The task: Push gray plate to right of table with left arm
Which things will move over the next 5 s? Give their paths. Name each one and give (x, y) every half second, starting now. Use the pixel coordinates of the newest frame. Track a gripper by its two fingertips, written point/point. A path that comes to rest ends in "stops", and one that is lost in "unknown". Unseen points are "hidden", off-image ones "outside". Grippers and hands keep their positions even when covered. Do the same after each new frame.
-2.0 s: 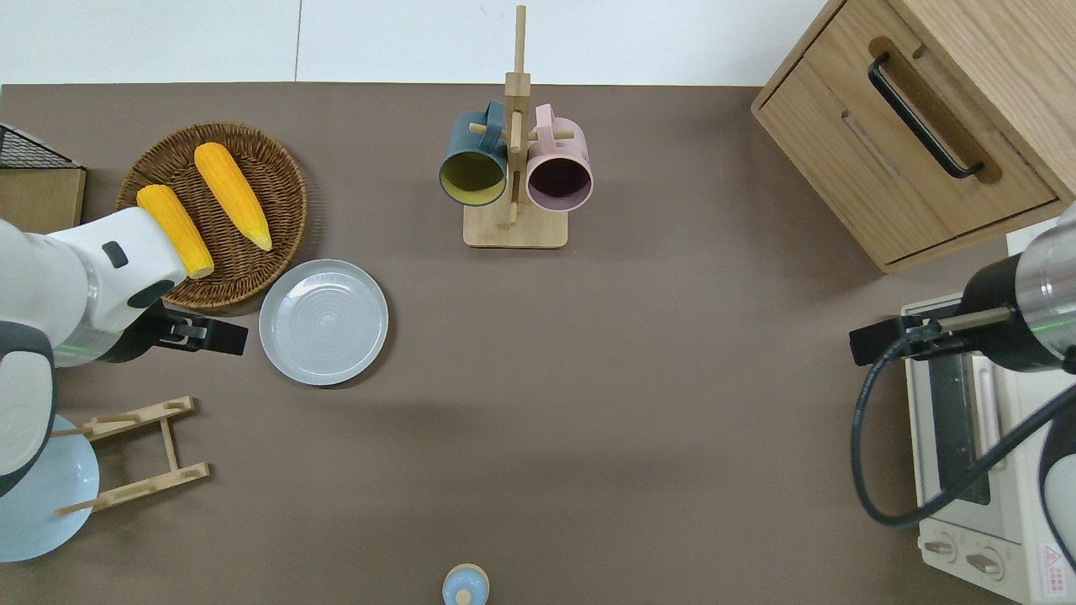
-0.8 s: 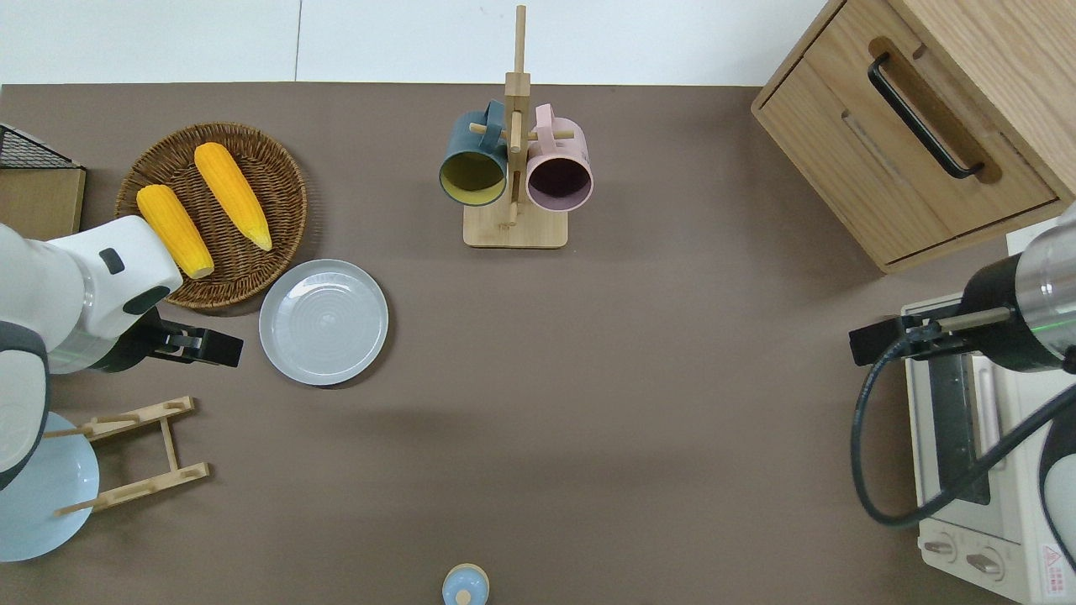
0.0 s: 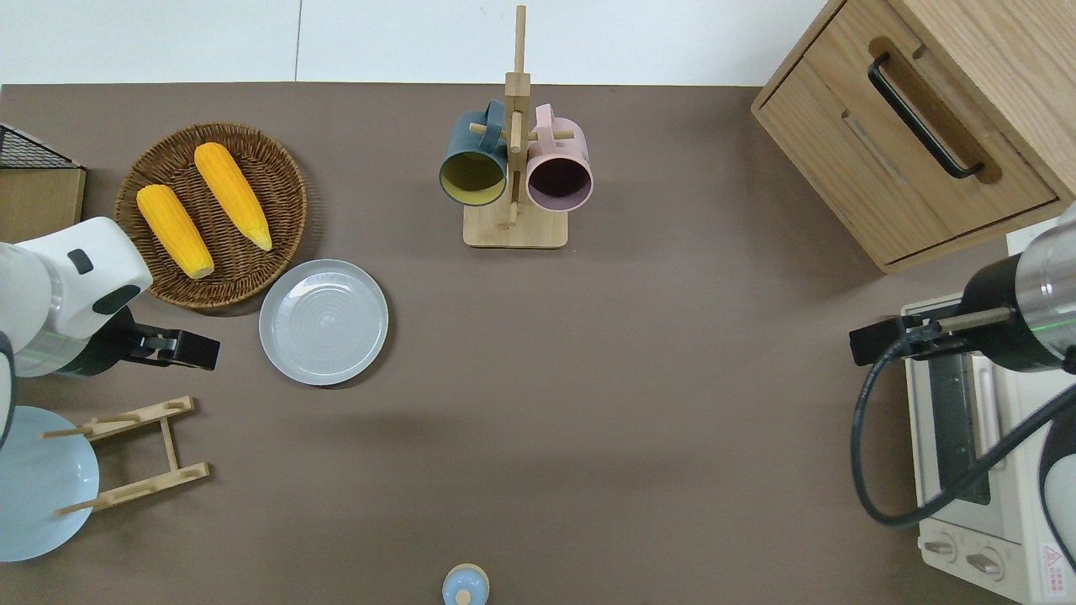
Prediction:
robot's left gripper: (203, 362)/(120, 360) (212, 363)/(129, 374) (226, 366)/(148, 388) (244, 367)/(175, 400) (259, 358)/(207, 404) (276, 354)/(239, 408) (299, 363)/(272, 420) (315, 363)/(295, 420) (316, 364)/(297, 421) (316, 369)/(300, 419) (315, 384)/(310, 399)

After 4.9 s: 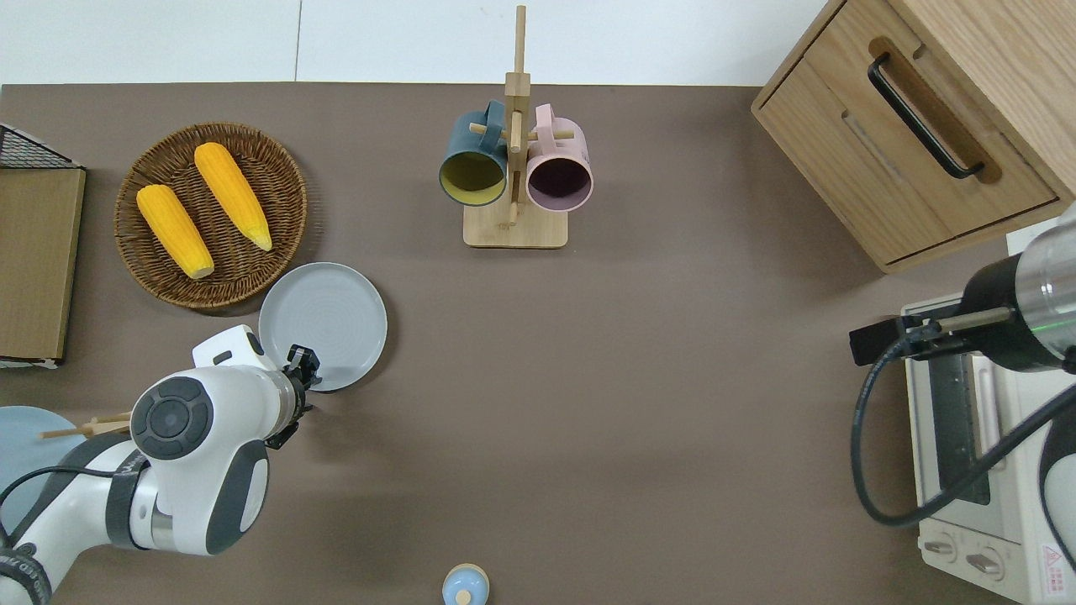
gray plate: (323, 326) (330, 331) (342, 334) (375, 340) (423, 350) (471, 359) (523, 364) (576, 368) (620, 376) (653, 389) (679, 393)
robot's left gripper: (315, 380)/(306, 407) (312, 387)/(311, 392) (315, 388)/(314, 390) (354, 394)/(354, 396) (396, 405)/(395, 407) (452, 414)/(452, 416) (504, 422)/(503, 424) (558, 420)/(558, 422) (602, 431)/(601, 434) (632, 448)/(631, 451) (657, 449)/(657, 451)

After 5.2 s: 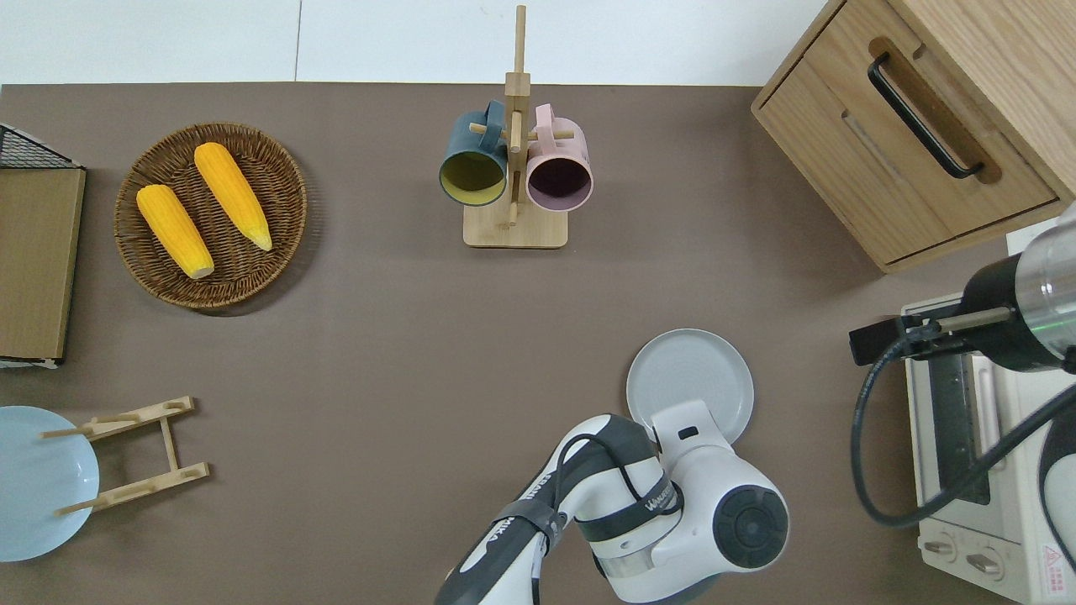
robot's left gripper: (666, 446)/(665, 448) (675, 442)/(666, 459) (672, 425)/(650, 472) (663, 402)/(628, 453) (621, 391)/(573, 433) (546, 364)/(475, 392) (449, 349)/(365, 369) (284, 345)/(185, 352) (126, 365)/(24, 364) (140, 402)/(44, 399) (161, 419)/(72, 397)

